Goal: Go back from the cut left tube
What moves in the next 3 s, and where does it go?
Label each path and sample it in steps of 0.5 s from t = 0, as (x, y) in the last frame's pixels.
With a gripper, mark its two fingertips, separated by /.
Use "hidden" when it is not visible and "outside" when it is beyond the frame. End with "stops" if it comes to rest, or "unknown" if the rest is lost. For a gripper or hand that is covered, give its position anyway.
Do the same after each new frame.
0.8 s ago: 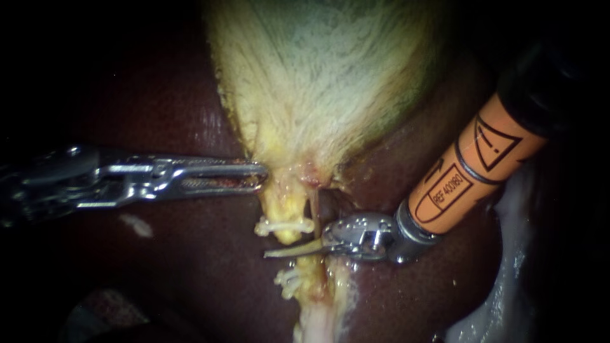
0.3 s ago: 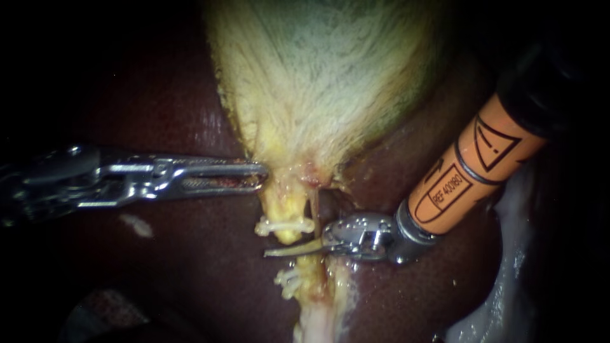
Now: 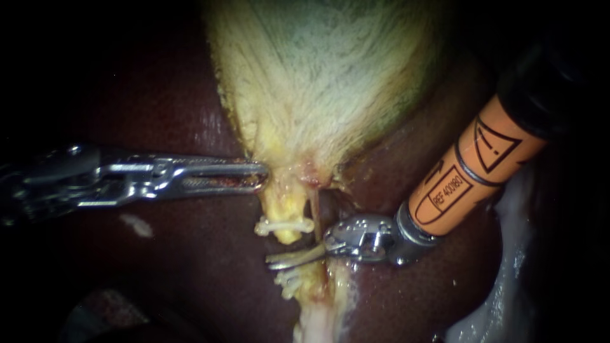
left forceps gripper: (268, 170)/(262, 189) (266, 168)/(261, 187) (265, 167)/(260, 186) (265, 167)/(260, 186) (265, 167)/(260, 186) (293, 187)/(286, 205) (298, 191)/(292, 209)
right scissors gripper: (266, 259)/(269, 268) (267, 258)/(276, 286) (288, 250)/(308, 291) (349, 208)/(362, 259) (386, 177)/(396, 232) stops

